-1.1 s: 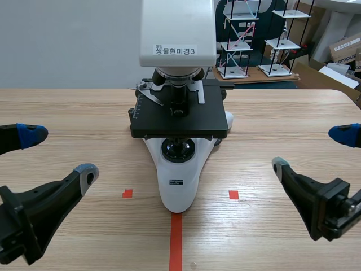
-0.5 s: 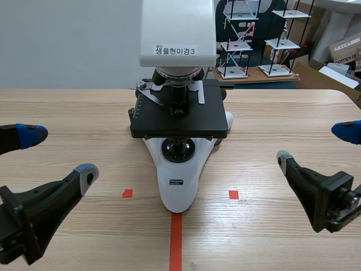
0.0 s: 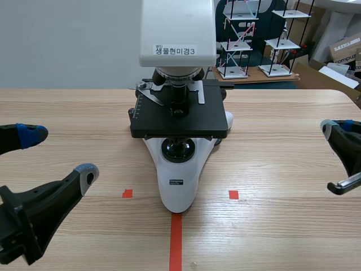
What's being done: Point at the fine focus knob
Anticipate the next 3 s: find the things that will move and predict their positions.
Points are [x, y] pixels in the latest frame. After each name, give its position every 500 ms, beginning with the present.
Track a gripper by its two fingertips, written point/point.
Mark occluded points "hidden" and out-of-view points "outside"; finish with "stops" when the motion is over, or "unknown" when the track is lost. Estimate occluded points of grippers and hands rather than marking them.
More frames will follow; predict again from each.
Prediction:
robot's right gripper: [335, 127]/[336, 126] [303, 108]/[304, 108] [277, 94]/[277, 94] [265, 93]/[265, 93] stops

